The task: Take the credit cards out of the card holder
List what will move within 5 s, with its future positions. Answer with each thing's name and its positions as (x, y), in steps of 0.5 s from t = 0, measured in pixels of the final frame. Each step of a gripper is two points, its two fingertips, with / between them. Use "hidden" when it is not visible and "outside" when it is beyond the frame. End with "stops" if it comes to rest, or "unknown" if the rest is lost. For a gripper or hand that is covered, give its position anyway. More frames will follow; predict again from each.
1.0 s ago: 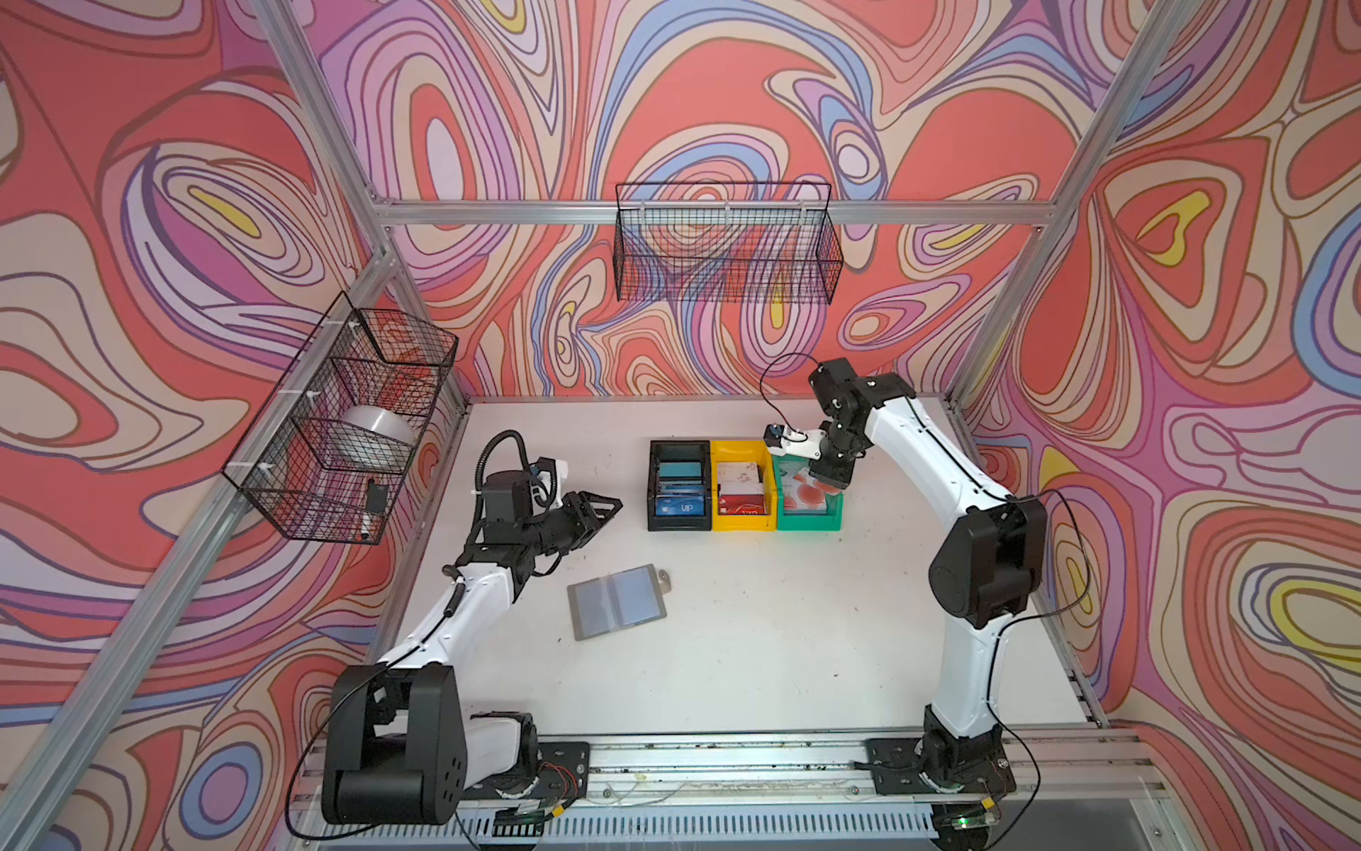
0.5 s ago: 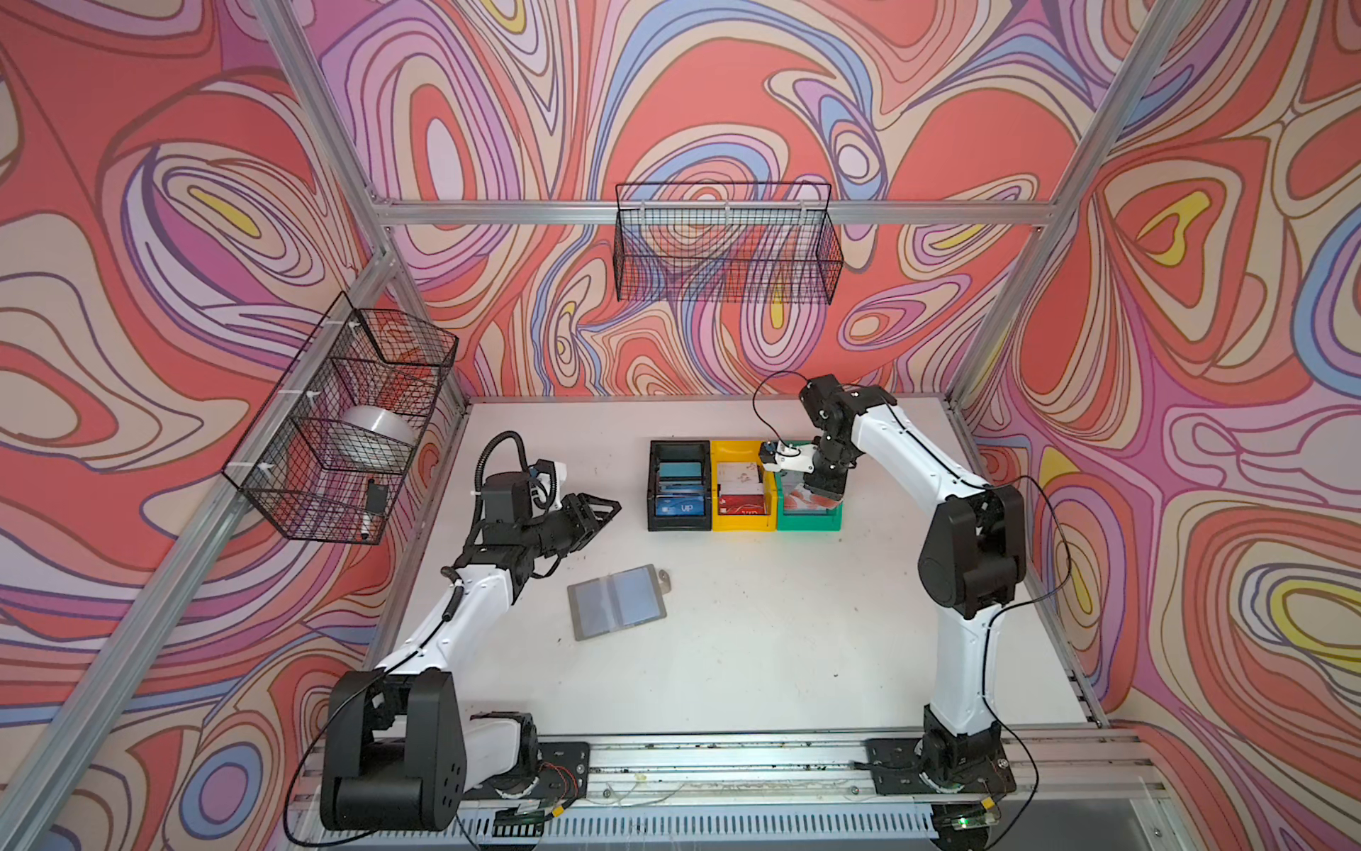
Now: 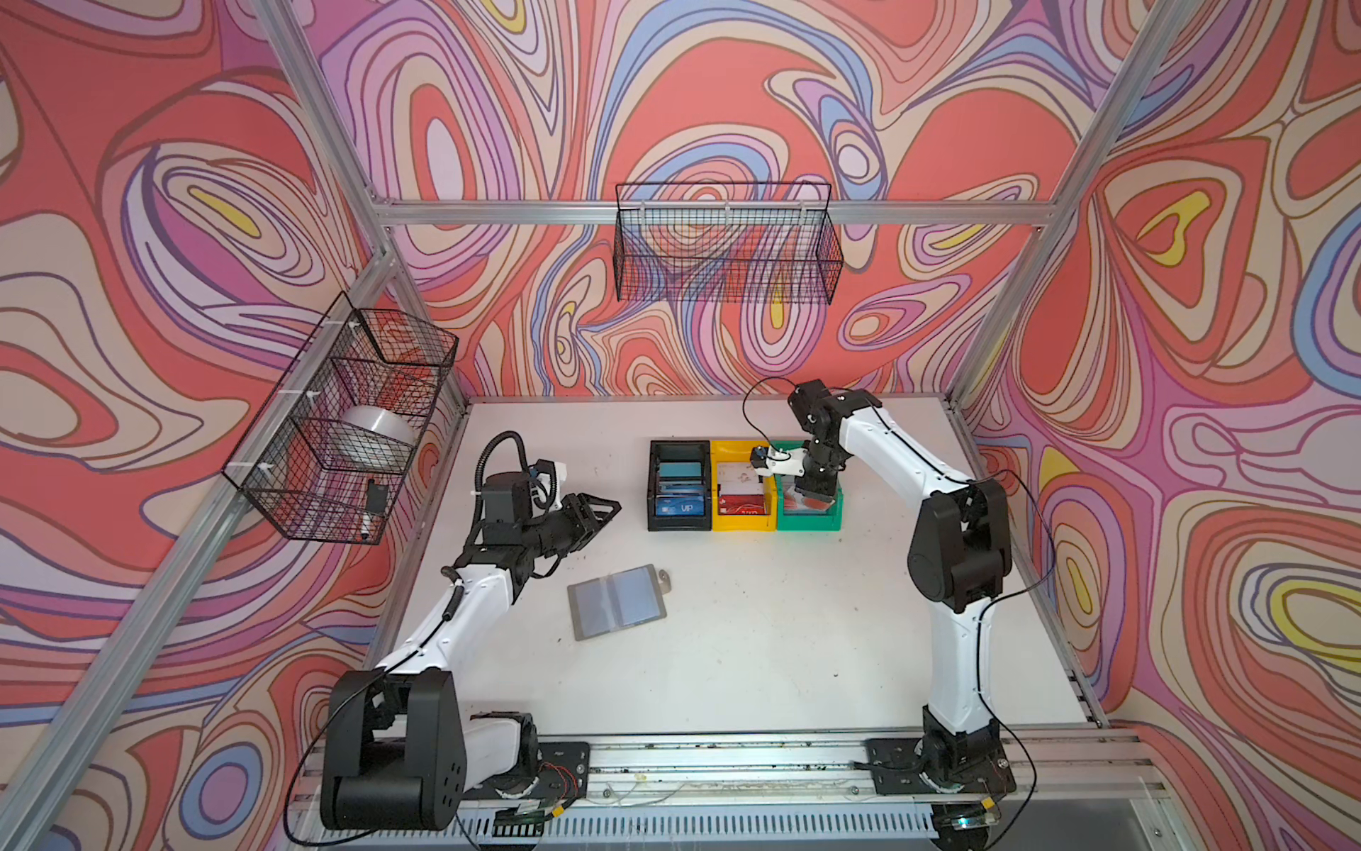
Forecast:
robot's left gripper: (611, 515)/(619, 506) (610, 515)/(619, 506) (609, 516)/(618, 507) (610, 516)/(619, 507) (609, 516)/(618, 508) (609, 517)/(618, 509) (578, 496)/(600, 483) (524, 497)/(567, 483) (503, 503)/(552, 492) (519, 531)/(566, 526) (516, 524)/(565, 518)
robot's right gripper: (807, 495)/(807, 494) (805, 499)/(806, 499) (807, 504)/(807, 504) (808, 506)/(808, 504) (805, 508)/(807, 500) (797, 484)/(803, 466) (841, 448)/(891, 420) (846, 505)/(894, 498) (844, 490)/(891, 487) (851, 497)/(899, 496) (852, 494)/(901, 494)

